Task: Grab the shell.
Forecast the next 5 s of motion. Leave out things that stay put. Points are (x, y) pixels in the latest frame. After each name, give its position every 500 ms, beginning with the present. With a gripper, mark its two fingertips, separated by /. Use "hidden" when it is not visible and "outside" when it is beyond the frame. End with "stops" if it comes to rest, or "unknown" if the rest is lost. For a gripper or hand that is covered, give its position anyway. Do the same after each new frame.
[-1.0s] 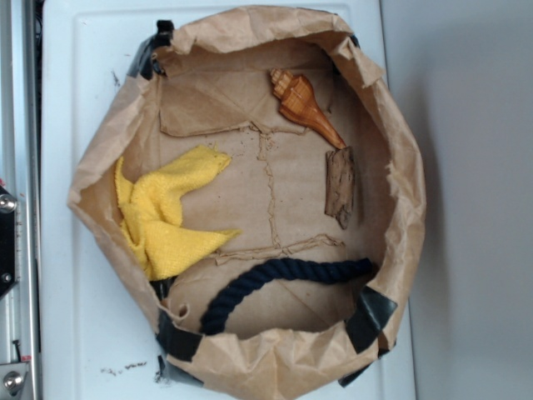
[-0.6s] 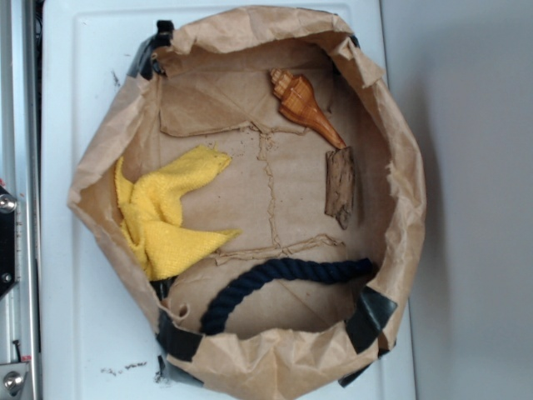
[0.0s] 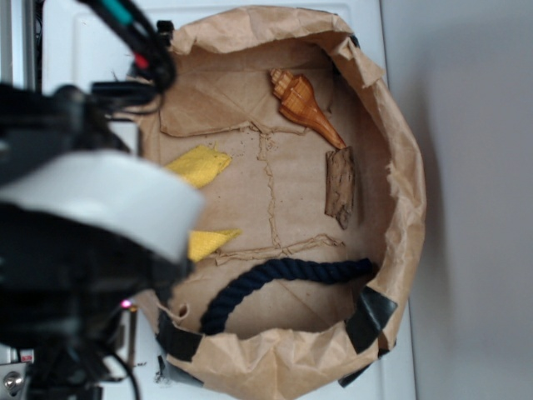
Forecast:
orange spiral shell: (303, 105) (303, 105) hidden hidden hidden hidden hidden (303, 105) (303, 105) (303, 105) (308, 115)
robot gripper: (71, 267)/(87, 183) (189, 248)/(220, 170) (237, 196)/(279, 125) (232, 187)/(274, 116) (248, 183)/(290, 115) (276, 169)/(320, 102) (272, 151)/(320, 87) (276, 147)/(324, 86) (281, 152)/(326, 93) (288, 156)/(329, 102) (302, 139)/(325, 117)

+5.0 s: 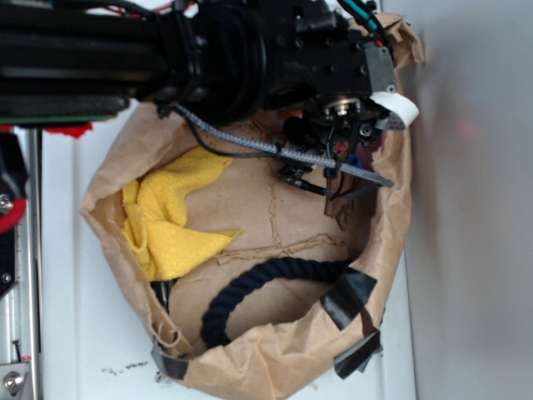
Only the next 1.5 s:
orange spiral shell: (308, 115) (296, 116) (258, 103) (235, 110)
robot gripper: (302, 139)/(325, 117) (295, 140)/(315, 114) (262, 127)/(280, 98) (245, 135)/(262, 101)

